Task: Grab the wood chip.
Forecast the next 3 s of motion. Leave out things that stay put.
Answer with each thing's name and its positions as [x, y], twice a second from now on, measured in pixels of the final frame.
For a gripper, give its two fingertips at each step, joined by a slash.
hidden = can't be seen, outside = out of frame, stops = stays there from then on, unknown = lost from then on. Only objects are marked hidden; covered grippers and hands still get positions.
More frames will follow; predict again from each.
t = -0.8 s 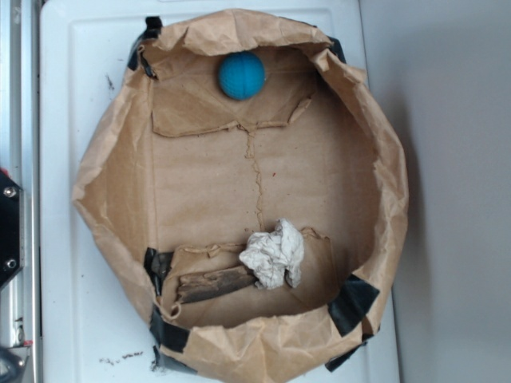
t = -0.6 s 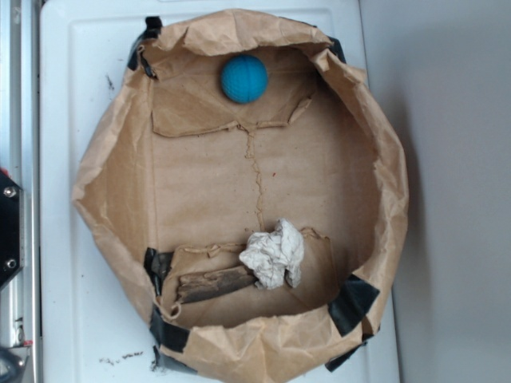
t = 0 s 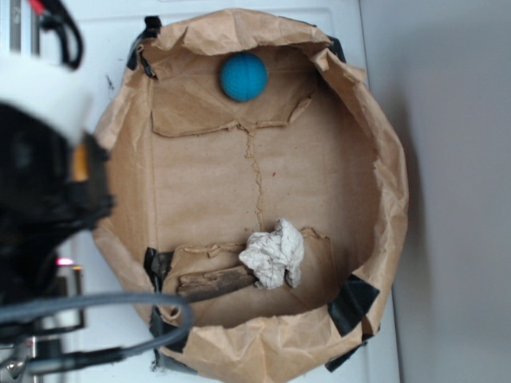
black robot gripper: [64, 152]/[64, 227] [170, 149]/[171, 220] [202, 156]/[206, 225] [233, 162]/[241, 230] [234, 194]/[242, 256] [226, 232]/[234, 288] [222, 255]/[230, 306]

